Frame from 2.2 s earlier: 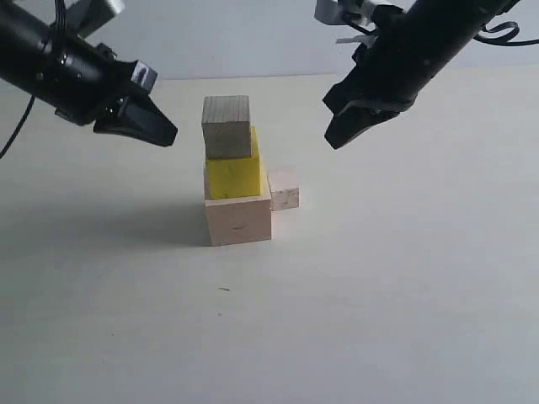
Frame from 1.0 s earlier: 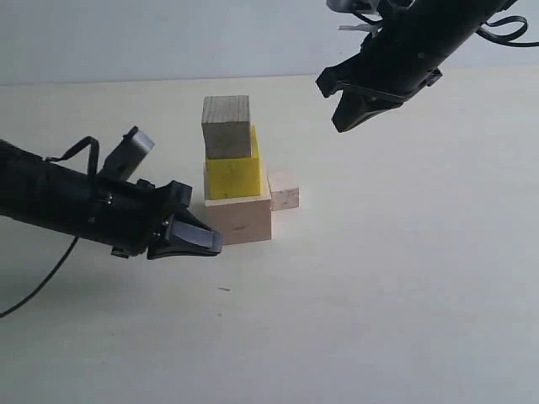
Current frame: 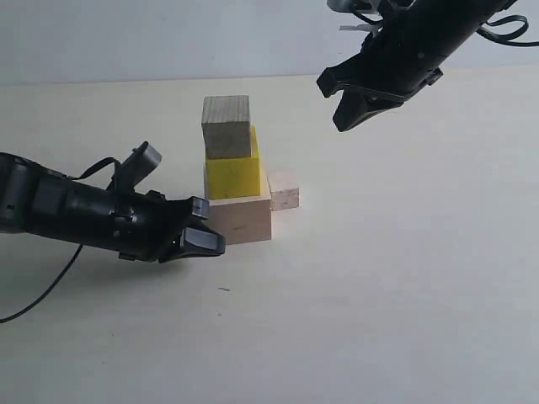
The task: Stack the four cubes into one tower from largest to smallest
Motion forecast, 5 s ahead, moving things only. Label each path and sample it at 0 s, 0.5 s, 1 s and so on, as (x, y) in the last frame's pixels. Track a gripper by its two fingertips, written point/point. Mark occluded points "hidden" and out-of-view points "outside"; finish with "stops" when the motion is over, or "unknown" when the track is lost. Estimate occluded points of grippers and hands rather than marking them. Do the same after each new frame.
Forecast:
large wooden cube: (237, 205) (236, 204) (236, 202) (237, 199) (238, 195) (239, 192) (239, 189) (239, 188) stops
yellow cube: (232, 163) (231, 163) (231, 161) (232, 158) (234, 155) (235, 151) (236, 149) stops
medium wooden cube: (227, 127) (226, 126) (226, 125) (227, 122) (229, 119) (231, 115) (232, 112) (232, 111) stops
robot's left gripper: (225, 249)/(226, 249) (230, 234)/(230, 234) (240, 228)/(240, 228) (246, 220)/(246, 220) (250, 222)/(251, 222) (264, 219)/(264, 219) (264, 218)/(264, 218) (262, 216)/(262, 216) (221, 201)/(221, 201) (187, 183)/(188, 183) (131, 126)/(131, 126)
robot's right gripper: (340, 125)/(340, 125) (340, 125)/(340, 124) (340, 125)/(340, 124) (340, 125)/(340, 125) (340, 125)/(340, 125) (340, 125)/(340, 125) (340, 125)/(340, 125) (340, 126)/(340, 125) (341, 144)/(341, 143) (341, 155)/(341, 154) (363, 138)/(363, 138)

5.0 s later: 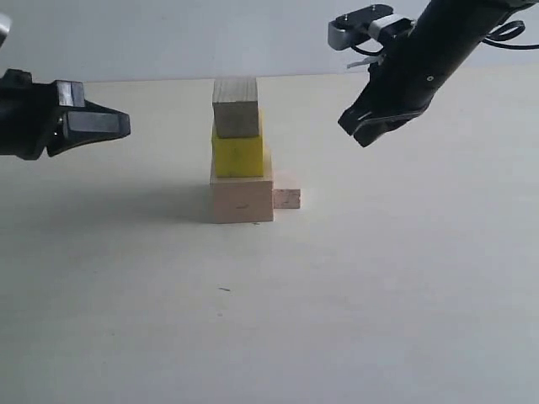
robot's left gripper: (131, 126)/(131, 126) (89, 112)/(89, 112) (87, 113)/(87, 112) (87, 117)/(87, 116) (86, 120)/(86, 120) (82, 127)/(83, 127) stops
robot's right gripper: (363, 138)/(363, 138) (342, 165)/(372, 142) (351, 165)/(363, 128) (317, 192)/(310, 152) (297, 182)/(296, 143) (298, 196)/(300, 160) (298, 187)/(302, 150) (294, 187)/(299, 151) (292, 197)/(297, 164) (292, 196)/(297, 164) (292, 201)/(297, 169)

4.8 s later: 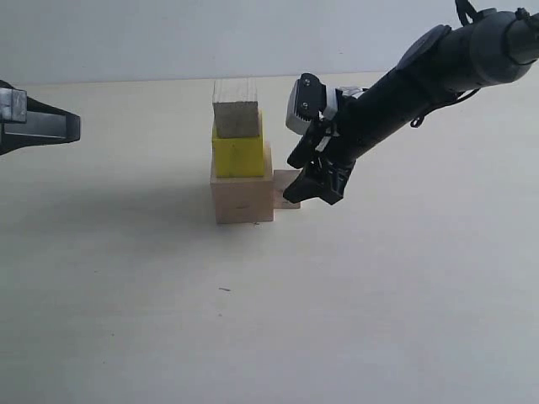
small wooden cube: (286, 189) (287, 192) (322, 135) hidden hidden (247, 27) (242, 33) (239, 47) (239, 51) (239, 54) (238, 60)
robot's left gripper: (81, 128)/(82, 128) (81, 128)/(82, 128) (82, 128)/(82, 128) (78, 140)/(79, 140) stops
robot's right gripper: (292, 197)/(297, 165) (293, 198)/(297, 173) (326, 140)/(331, 114) outside (261, 29)/outside (248, 39)/(249, 7) (245, 49)/(247, 18) (242, 60)/(245, 31) (243, 62)/(245, 34) (242, 60)/(245, 31) (241, 65)/(245, 39)

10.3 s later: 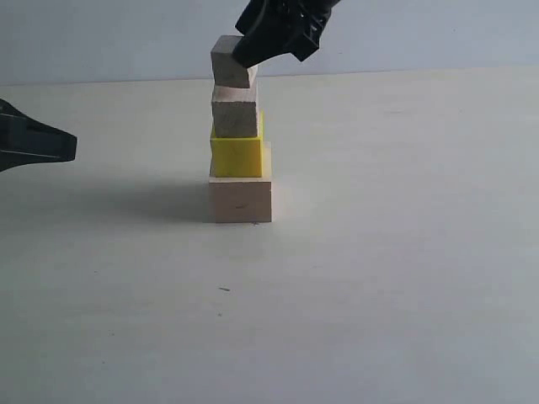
small wooden cube: (234, 61) (235, 66) (237, 70) (236, 69) (237, 71) (236, 70) (233, 67) (240, 72) stops
robot's left gripper: (77, 148)/(77, 148) (77, 148)/(77, 148) (79, 154)/(79, 154) (79, 154)/(79, 154) (79, 154)/(79, 154) (79, 154)/(79, 154) (79, 156)/(80, 156) (79, 156)/(80, 156) (79, 156)/(80, 156) (79, 156)/(80, 156) (83, 161)/(83, 161)
robot's right gripper: (237, 65)/(242, 37) (236, 66)/(238, 36) (242, 74)/(243, 44) (243, 74)/(243, 44) (244, 75)/(243, 44) (241, 73)/(241, 43) (240, 73)/(240, 42) (240, 74)/(240, 41) (240, 73)/(240, 40) (267, 24)/(269, 19) (283, 61)/(284, 61)

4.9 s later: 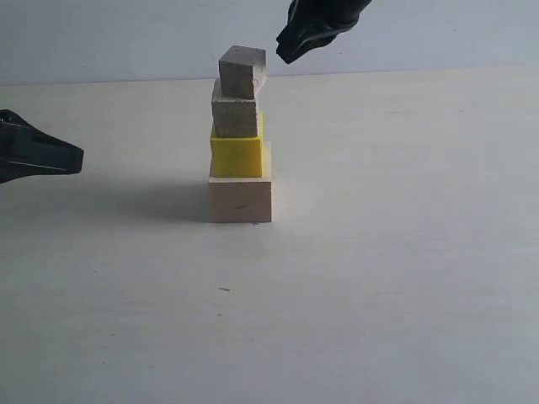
robot's right gripper: (285, 58)/(285, 58) (281, 69)/(281, 69) (274, 71)/(274, 71) (262, 67)/(262, 67) (276, 72)/(276, 72) (281, 76)/(281, 76) (274, 75)/(274, 75) (269, 71)/(269, 71) (272, 65)/(272, 65) (264, 62)/(264, 62) (261, 62)/(261, 62)

